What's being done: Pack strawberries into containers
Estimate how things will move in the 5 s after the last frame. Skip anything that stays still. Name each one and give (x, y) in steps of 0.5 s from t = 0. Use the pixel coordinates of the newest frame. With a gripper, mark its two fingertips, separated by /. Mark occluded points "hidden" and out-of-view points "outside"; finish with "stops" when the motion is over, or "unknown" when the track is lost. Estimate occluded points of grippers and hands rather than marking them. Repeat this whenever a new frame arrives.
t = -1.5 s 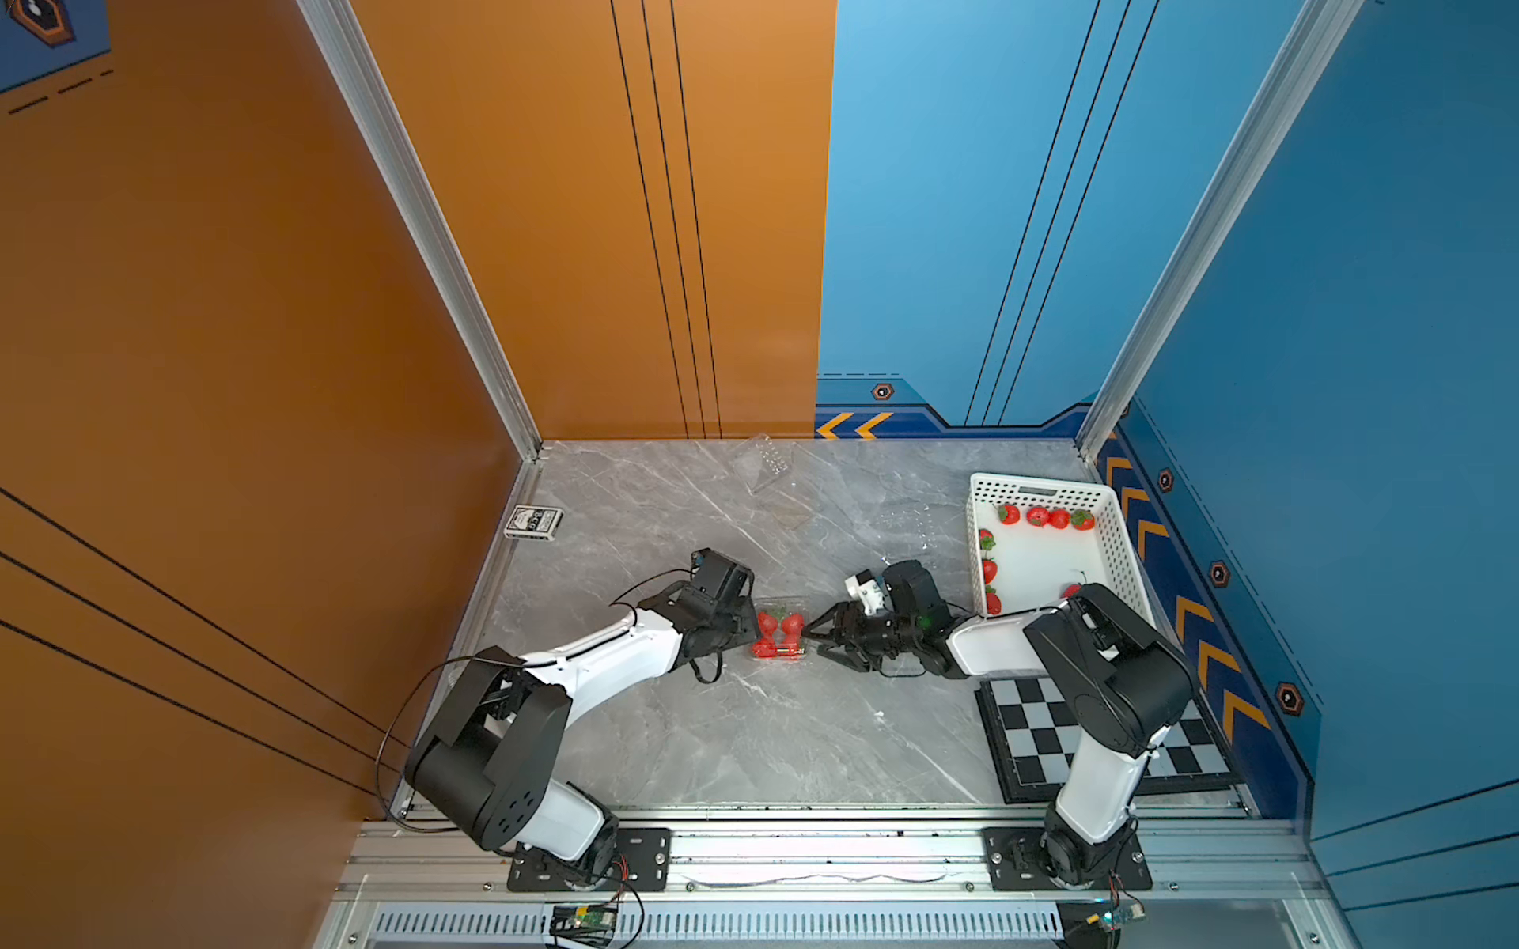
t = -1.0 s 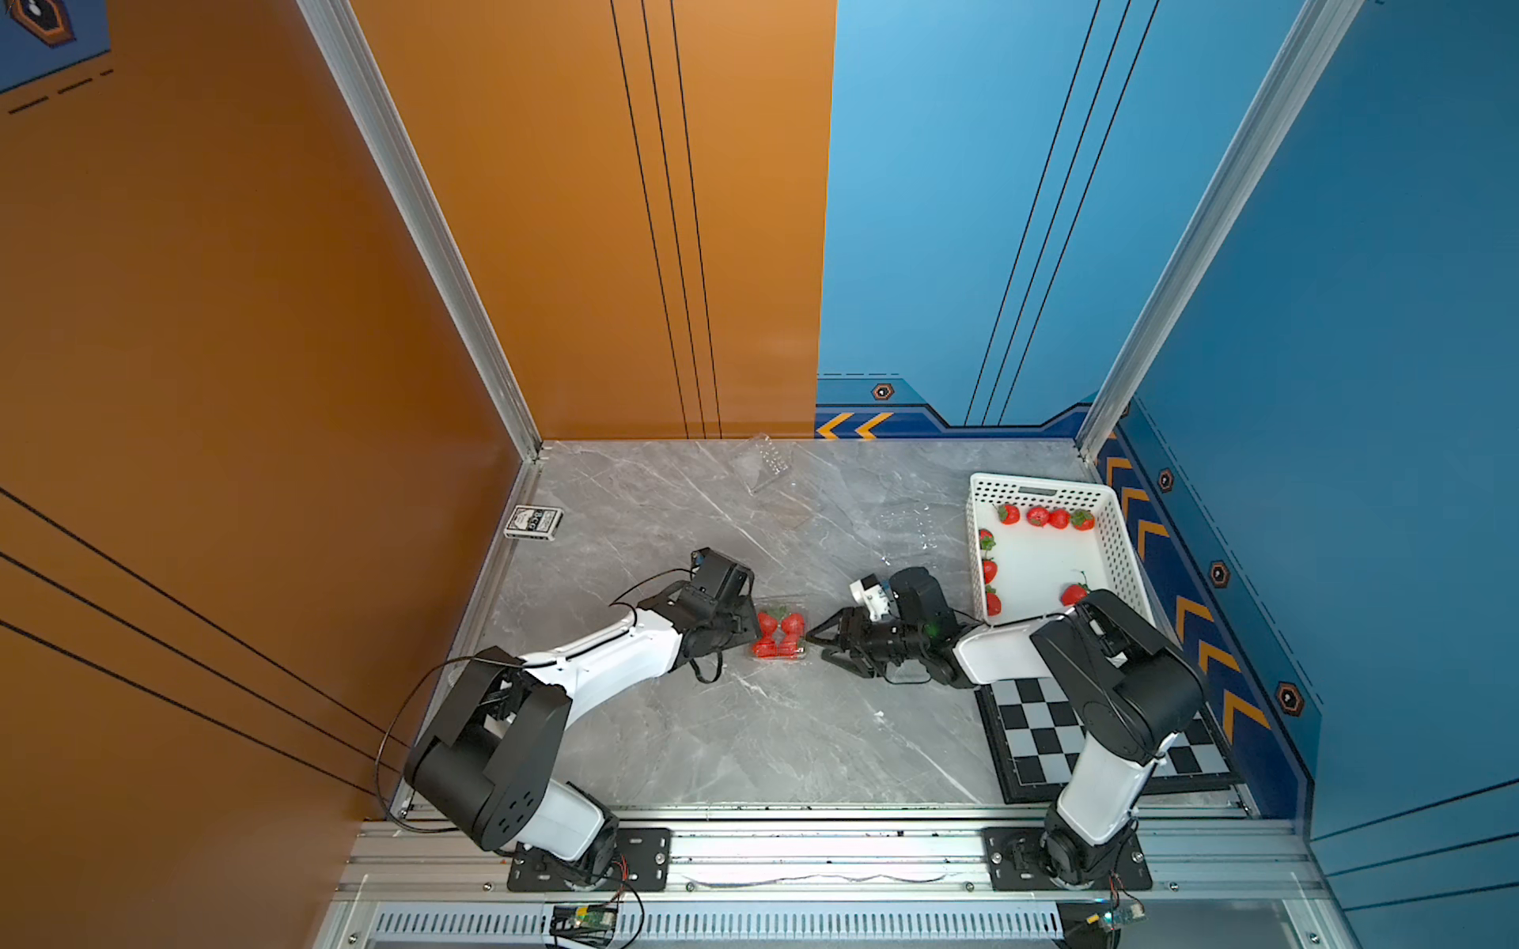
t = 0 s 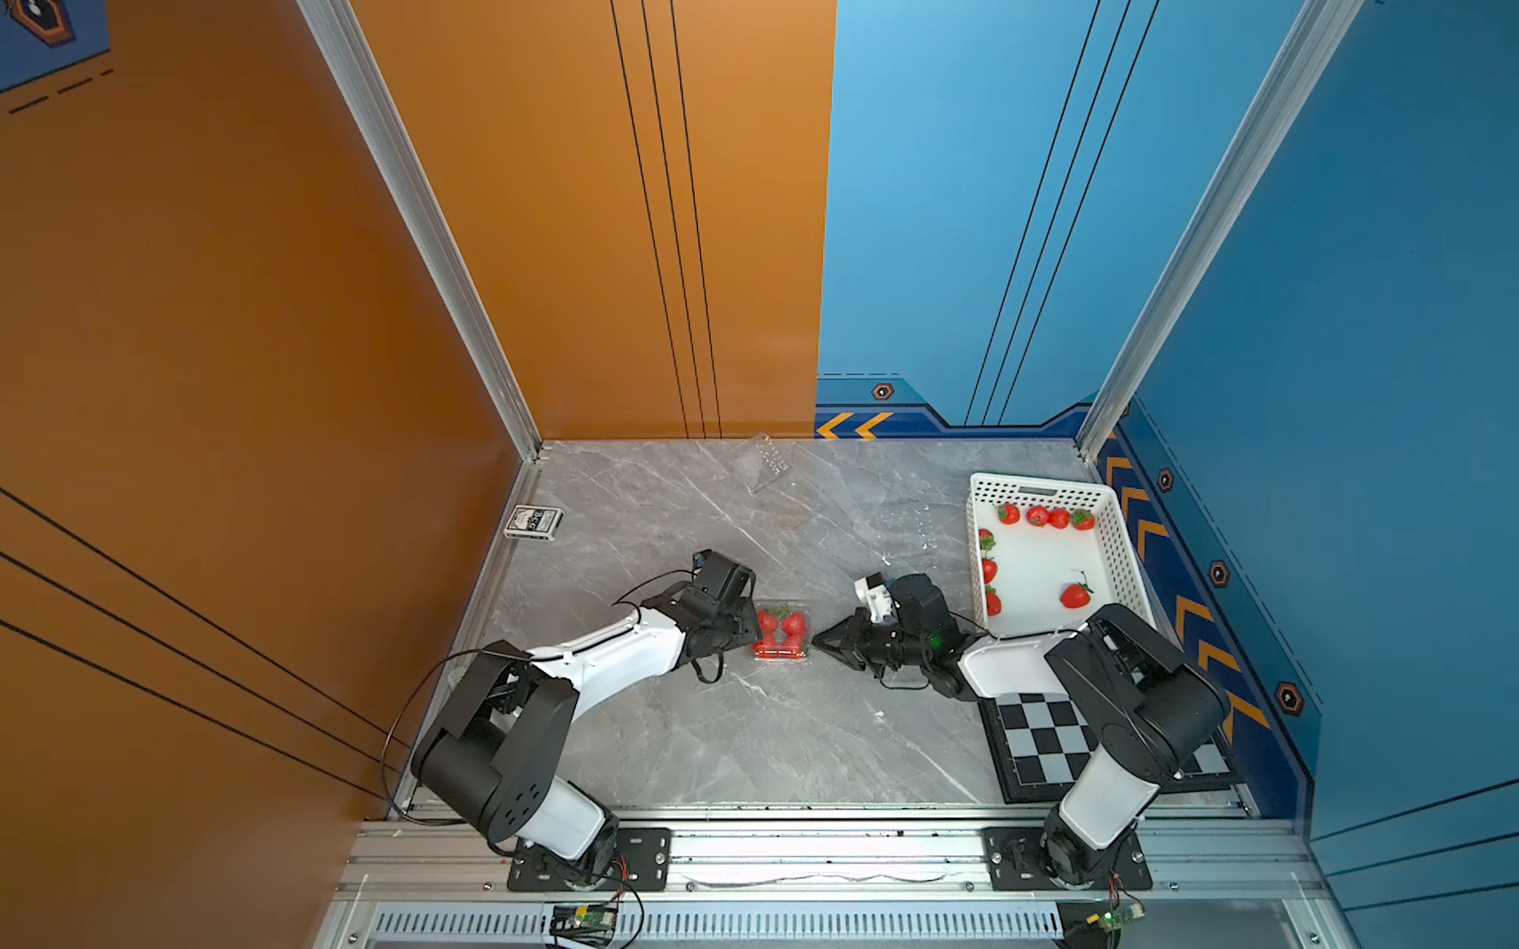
robot's right gripper: (814, 641)/(816, 643) (813, 630)/(815, 633) (827, 646)/(830, 649) (821, 664)/(823, 666) (809, 654)/(811, 655) (802, 626)/(803, 628) (809, 613)/(814, 619) (834, 641)/(850, 655) (827, 639)/(843, 656) (840, 635)/(860, 650) (835, 616)/(852, 636)

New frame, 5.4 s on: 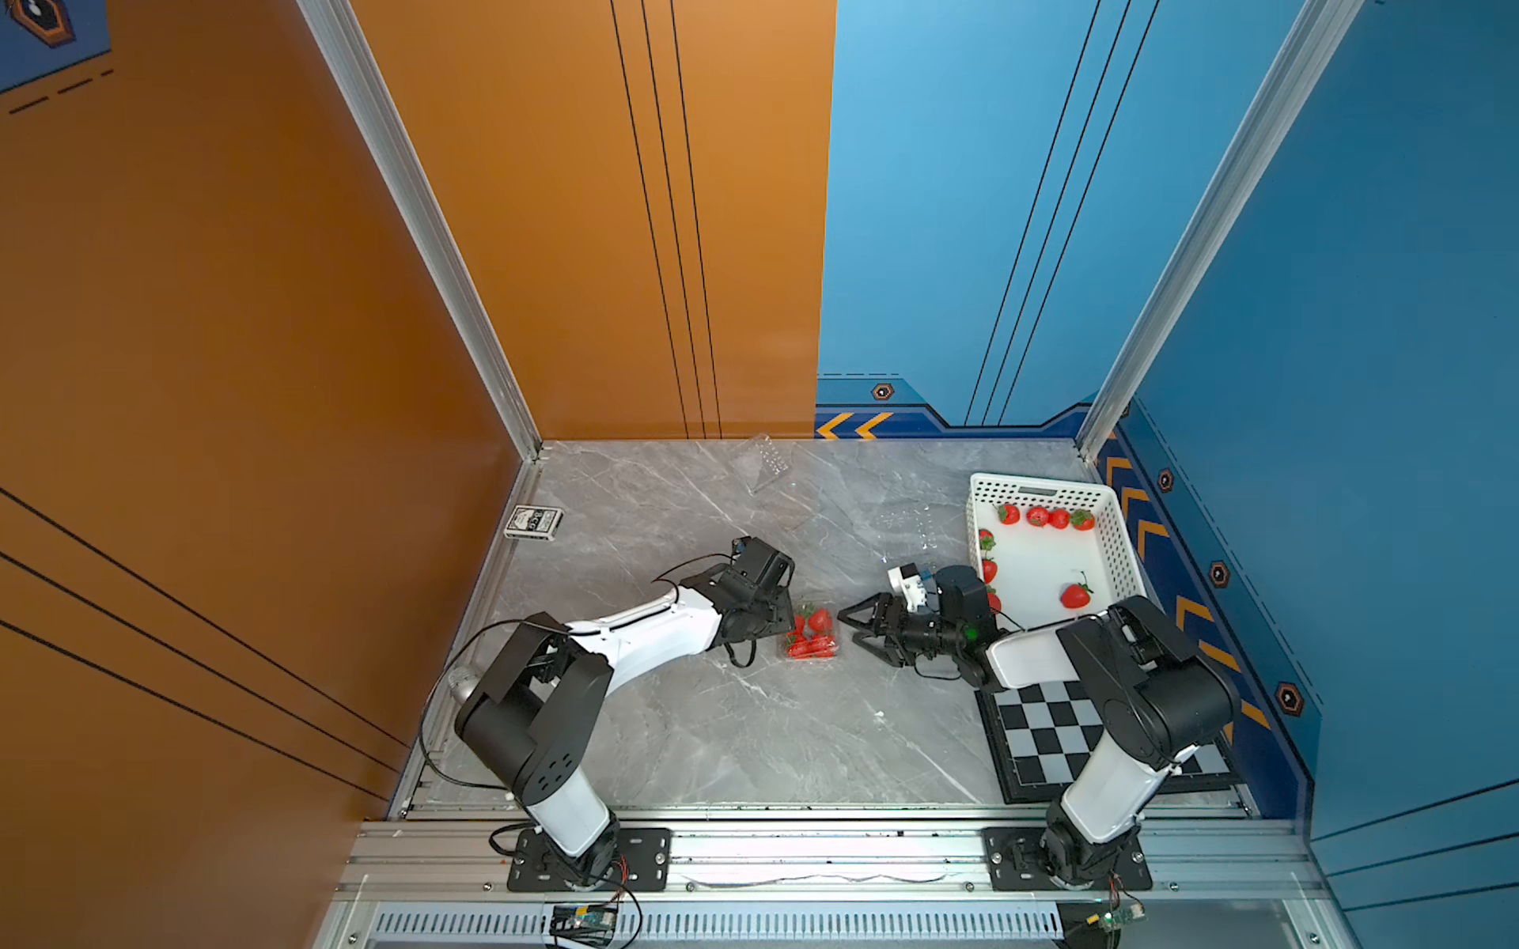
clear clamshell full of strawberries: (809, 631) (809, 631) (809, 631) (809, 631) (808, 631) (803, 628) (773, 608) (714, 569) (705, 565) (700, 562) hidden
robot's left gripper: (756, 621)/(789, 614) (766, 620)/(798, 614) (767, 620)/(800, 614) (768, 621)/(800, 615) (769, 621)/(801, 615) (746, 619)/(781, 612) (644, 631)/(679, 609) (620, 647)/(653, 620) (639, 647)/(673, 624) (759, 566)/(798, 558) (836, 530)/(873, 530)
robot's right gripper: (839, 616)/(853, 638) (834, 633)/(845, 653) (832, 643)/(839, 659) (833, 645)/(837, 656) (832, 642)/(838, 656) (820, 633)/(832, 651) (779, 628)/(798, 641) (712, 582)/(735, 592) (749, 574)/(780, 584) (933, 520)/(961, 537) (993, 554)/(1021, 574)

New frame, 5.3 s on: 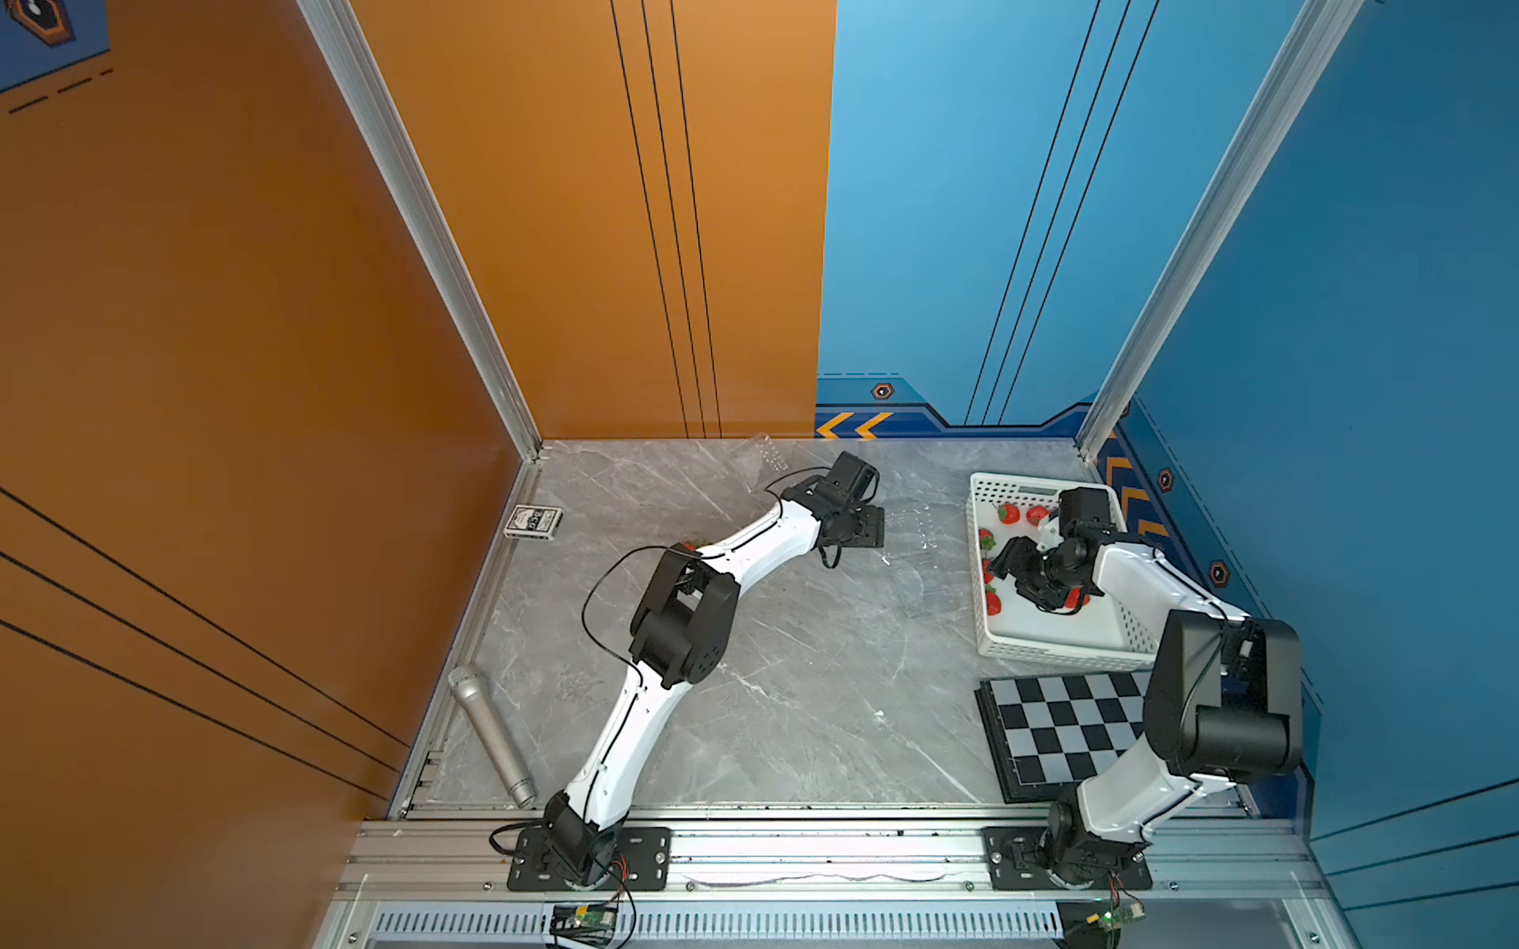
open clear clamshell container: (904, 531) (904, 531) (900, 548) (866, 598) (830, 647) stops
white perforated basket: (1056, 567) (1056, 567) (1049, 567) (1040, 567) (1032, 565) stops
red strawberry: (990, 569) (990, 569) (978, 565) (968, 560) (961, 557) (958, 555) (959, 557) (966, 558) (939, 552) (840, 617) (827, 629)
red strawberry: (992, 603) (992, 603) (978, 595) (968, 591) (958, 588) (956, 586) (954, 586) (954, 586) (954, 586) hidden hidden
red strawberry: (1075, 595) (1075, 595) (1066, 595) (1059, 595) (1049, 595) (1046, 595) (1044, 595) (1044, 595) (1044, 595) (1044, 595) hidden
robot's left gripper: (846, 532)/(882, 532) (860, 537)/(892, 536) (868, 543)/(879, 542) (841, 581)/(847, 581) (804, 634)/(810, 635) (803, 638)/(810, 639) (802, 639)/(809, 640) (798, 639)/(811, 641) (786, 627)/(816, 629) (742, 625)/(772, 622) (736, 627)/(767, 623)
robot's right gripper: (989, 569)/(1017, 590) (982, 583)/(1010, 602) (969, 570)/(998, 586) (961, 564)/(988, 578) (952, 561)/(978, 573) (951, 549)/(975, 562) (952, 549)/(970, 558) (971, 547)/(990, 558) (932, 543)/(951, 551) (832, 615)/(852, 617) (816, 618)/(838, 620)

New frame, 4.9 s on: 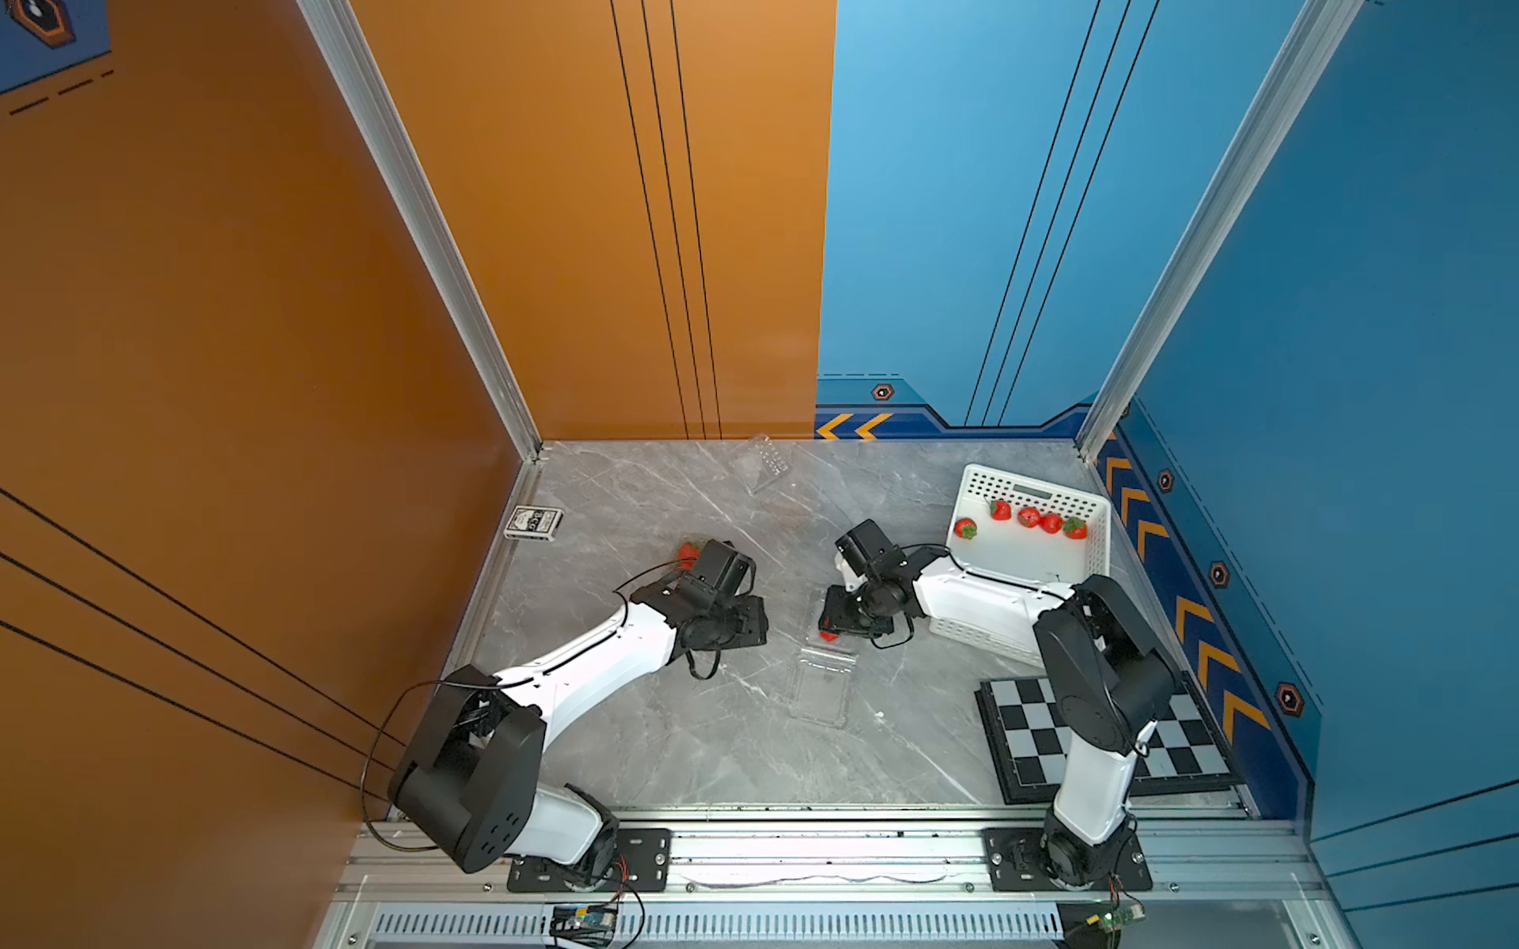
robot's left gripper: (736, 629)/(766, 625) (737, 626)/(768, 622) (789, 584)/(822, 582) (864, 565)/(897, 566) (864, 569)/(896, 570) (864, 569)/(896, 570) (864, 570)/(895, 571) (861, 575)/(891, 576) (857, 578)/(887, 580) (849, 574)/(879, 575) (828, 570)/(858, 571)
robot's right gripper: (822, 625)/(842, 627) (820, 605)/(851, 607) (938, 537)/(968, 548) (966, 532)/(990, 549) (958, 511)/(976, 532) (956, 497)/(971, 520) (955, 482)/(963, 505) (960, 473)/(959, 497) (958, 475)/(956, 492) (954, 476)/(953, 493) (964, 482)/(968, 499)

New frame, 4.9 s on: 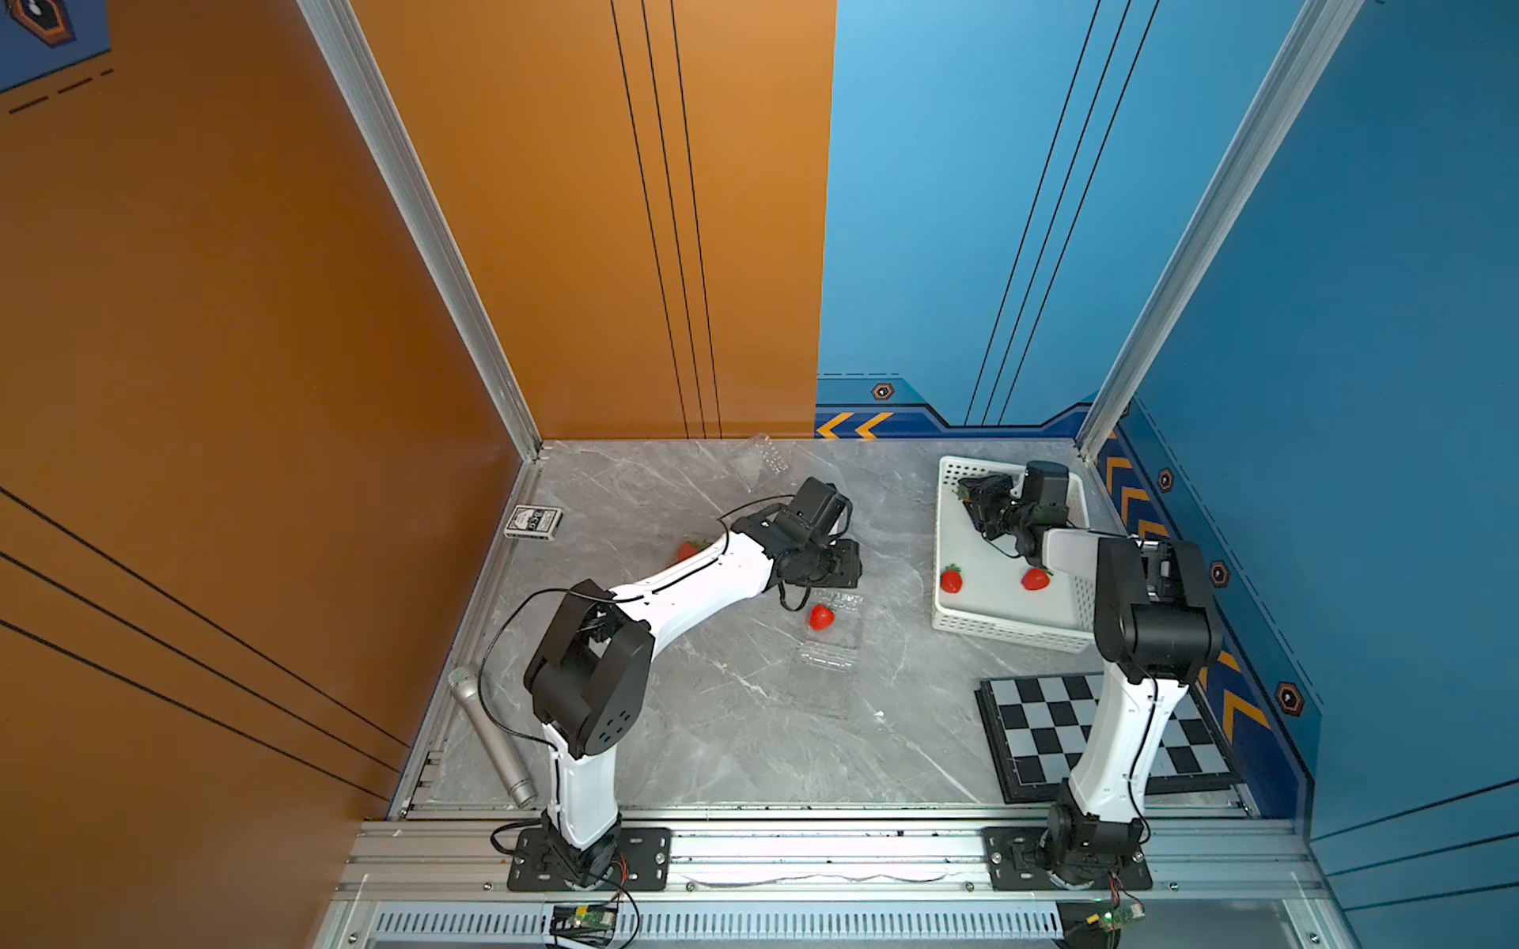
red strawberry: (968, 493) (925, 528) (874, 581) (856, 619) (837, 630) stops
robot's left gripper: (830, 570)/(860, 570) (795, 573)/(826, 572) (734, 613)/(766, 609) (732, 625)/(764, 620) (736, 630)/(767, 625) (805, 584)/(838, 583) (886, 584)/(920, 588) stops
robot's right gripper: (961, 482)/(965, 499) (954, 502)/(961, 519) (853, 585)/(867, 596) (842, 625)/(859, 634) (837, 615)/(865, 626) (958, 554)/(984, 571) (960, 576)/(980, 599) (945, 563)/(961, 585) (938, 569)/(954, 590) stops

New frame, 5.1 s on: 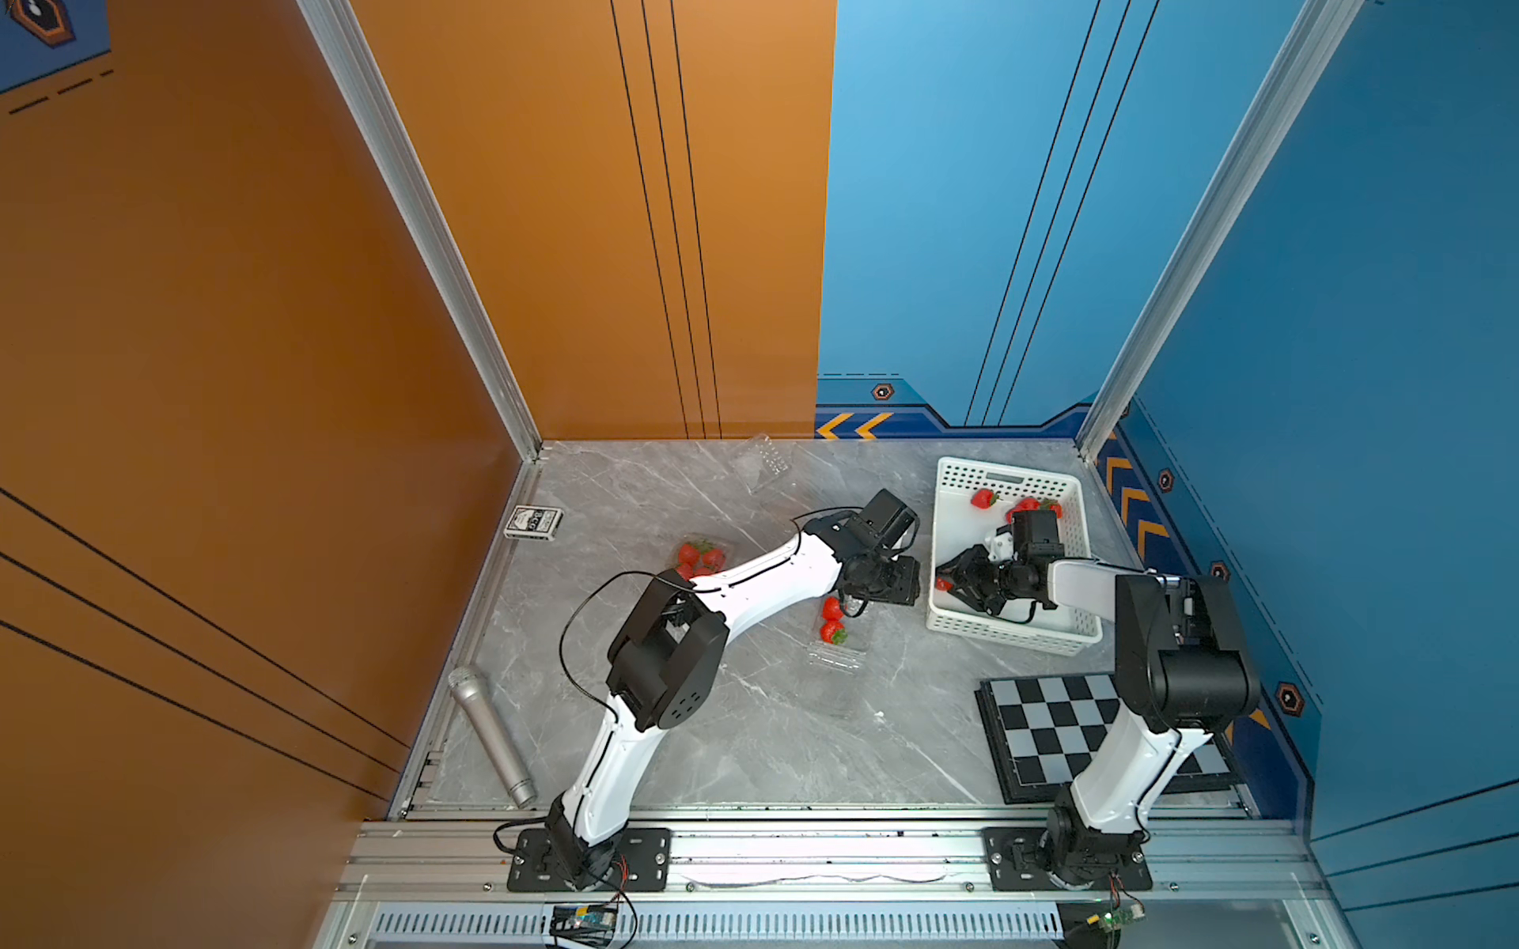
red strawberry: (945, 584) (966, 569) (978, 565) (909, 577) (865, 614) (859, 622) stops
robot's left gripper: (887, 589)/(918, 592) (875, 582)/(905, 585) (853, 582)/(883, 584) (778, 577)/(809, 576) (759, 595)/(790, 593) (759, 594)/(790, 592) (759, 594)/(790, 591) (788, 579)/(820, 578) (859, 586)/(892, 590) (855, 584)/(887, 588) (842, 584)/(874, 588)
robot's right gripper: (935, 573)/(947, 588) (960, 561)/(971, 577) (971, 555)/(983, 571) (899, 570)/(915, 581) (854, 614)/(875, 619) (848, 619)/(870, 622) (844, 616)/(873, 620) (936, 562)/(967, 572) (1025, 580)/(1058, 601) (1022, 569)/(1052, 591) (1017, 569)/(1041, 588)

